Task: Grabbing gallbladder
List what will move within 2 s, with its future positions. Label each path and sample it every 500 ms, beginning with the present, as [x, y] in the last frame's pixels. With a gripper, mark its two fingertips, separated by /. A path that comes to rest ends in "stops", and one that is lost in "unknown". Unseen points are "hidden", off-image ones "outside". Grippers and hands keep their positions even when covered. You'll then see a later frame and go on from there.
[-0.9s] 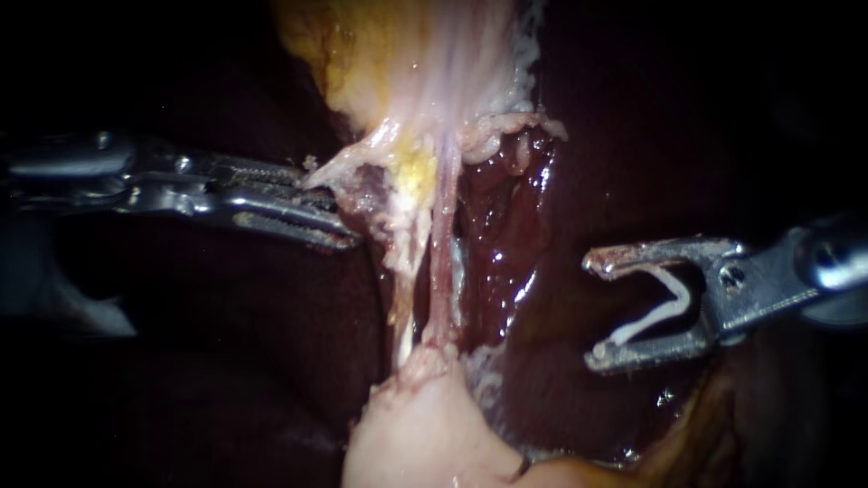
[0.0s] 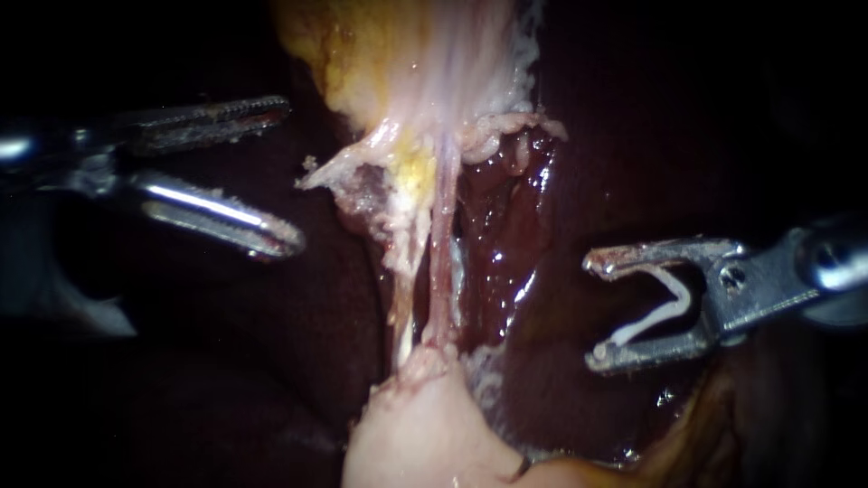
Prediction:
yellow-pink gallbladder: [412, 84] [416, 83] [418, 81] [408, 80] [385, 76]
left gripper: [287, 106]/[298, 244] [342, 124]/[355, 225] [381, 143]/[390, 195] [362, 151]/[366, 161] [292, 108]/[294, 118]

